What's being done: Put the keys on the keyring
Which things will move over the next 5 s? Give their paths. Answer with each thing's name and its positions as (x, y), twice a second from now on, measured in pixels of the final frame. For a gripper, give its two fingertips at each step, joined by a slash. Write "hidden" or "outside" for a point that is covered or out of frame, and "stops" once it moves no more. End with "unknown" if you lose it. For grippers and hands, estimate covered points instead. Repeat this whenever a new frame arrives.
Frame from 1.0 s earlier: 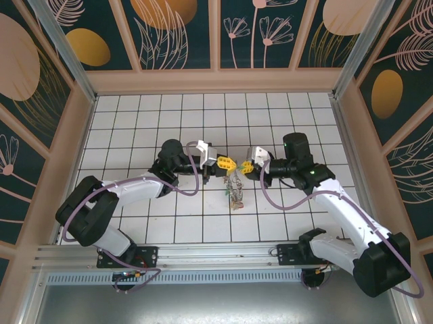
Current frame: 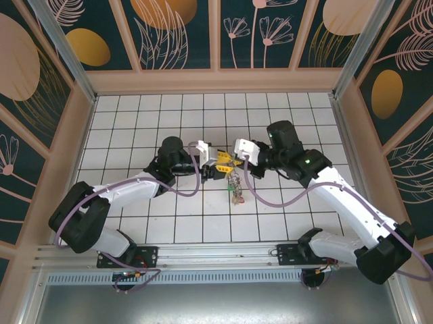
metal keyring disc with colorful keys: (235, 182) (231, 159) (226, 137) (211, 133) (183, 155) (168, 173) (197, 171) (205, 167) (209, 167) stops
robot's left gripper: (232, 160)/(233, 168) (212, 148)/(218, 164) (175, 134)/(190, 143) (109, 144)/(131, 138) (88, 157)/(111, 142) (79, 162)/(100, 144) (92, 163)/(113, 148) (101, 161)/(122, 148) (97, 156)/(122, 146) (101, 148)/(127, 140) (111, 152)/(135, 147)
robot's right gripper: (235, 161)/(235, 160) (242, 145)/(242, 145) (245, 114)/(245, 114) (213, 106)/(213, 106) (168, 129)/(168, 129) (174, 151)/(174, 151) (227, 162)/(227, 162) (237, 161)/(237, 160) (253, 168)/(254, 162) (284, 139)/(308, 128) (292, 156)/(314, 157)

